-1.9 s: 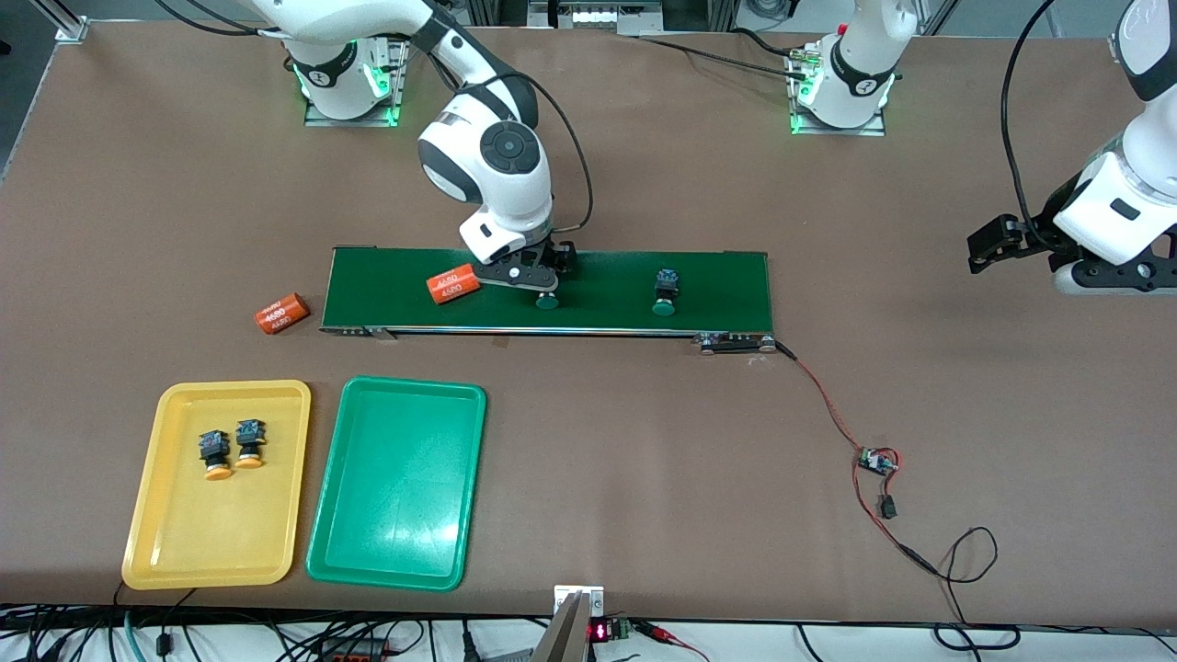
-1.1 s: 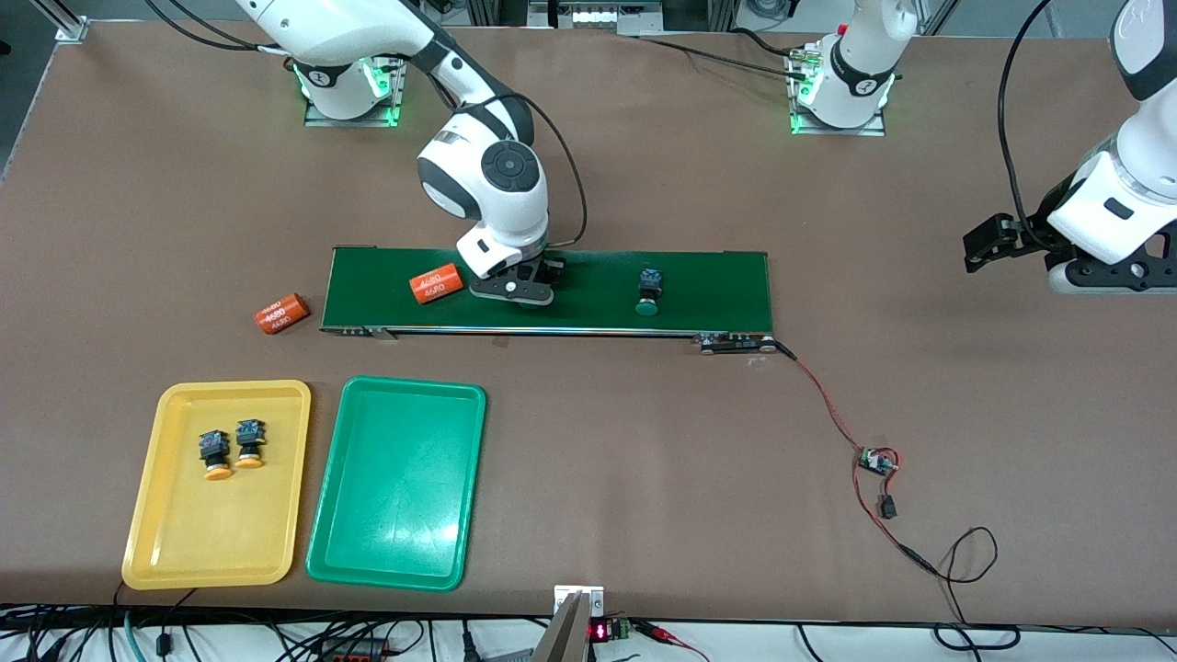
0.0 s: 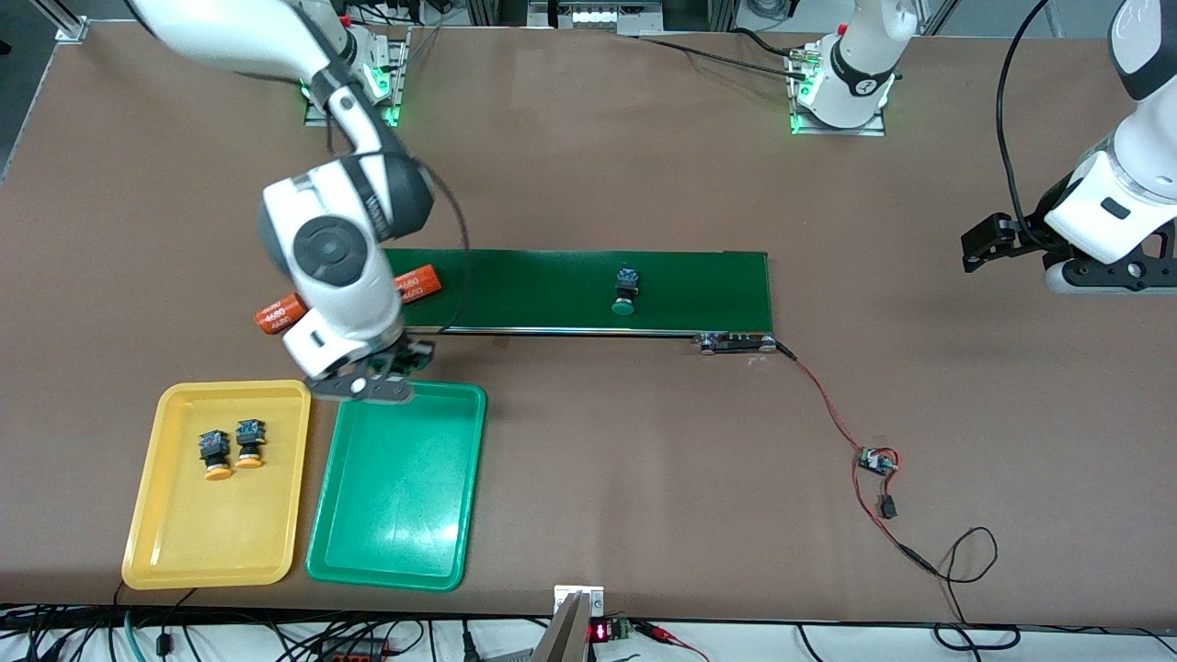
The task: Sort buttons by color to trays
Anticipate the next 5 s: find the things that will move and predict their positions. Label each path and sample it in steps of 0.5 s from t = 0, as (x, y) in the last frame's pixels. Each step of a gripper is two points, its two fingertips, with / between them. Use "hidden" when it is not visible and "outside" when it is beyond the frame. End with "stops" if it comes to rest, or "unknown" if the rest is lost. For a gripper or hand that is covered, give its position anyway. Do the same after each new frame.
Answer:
green push button: (625, 291) (614, 291) (604, 291) (593, 291) (583, 291) (572, 291) (561, 291) (551, 291) (542, 291) hidden hidden
orange cylinder: (414, 285) (404, 285) (394, 285) hidden hidden hidden (350, 285) (340, 284) (329, 285) (311, 293) (302, 301)
robot's right gripper: (371, 374)/(397, 377) (361, 430)/(385, 430) (367, 454)/(390, 455) (362, 454)/(403, 455) (349, 443)/(402, 444) (347, 386)/(403, 391) (421, 322)/(474, 332) (477, 288)/(529, 294) (497, 286)/(547, 293) (502, 286)/(550, 295) (515, 293)/(542, 298)

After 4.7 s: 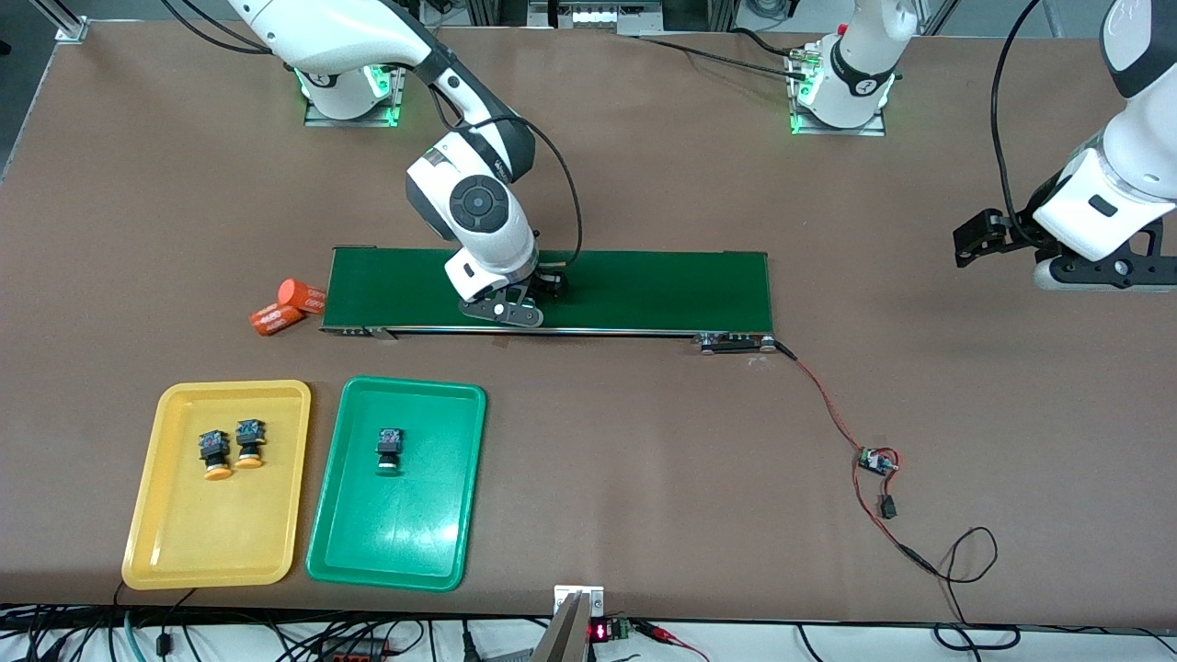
orange cylinder: (303, 296) (302, 305) (291, 339) (300, 359) stops
robot's right gripper: (506, 289)/(550, 296) (516, 297)/(537, 301) (469, 345)/(493, 347) (406, 429)/(430, 426) (423, 449)/(446, 446) (407, 455)/(452, 450) (363, 446)/(418, 443) (246, 368)/(309, 369) (118, 266)/(188, 274) (77, 254)/(148, 258) (81, 242)/(151, 247)

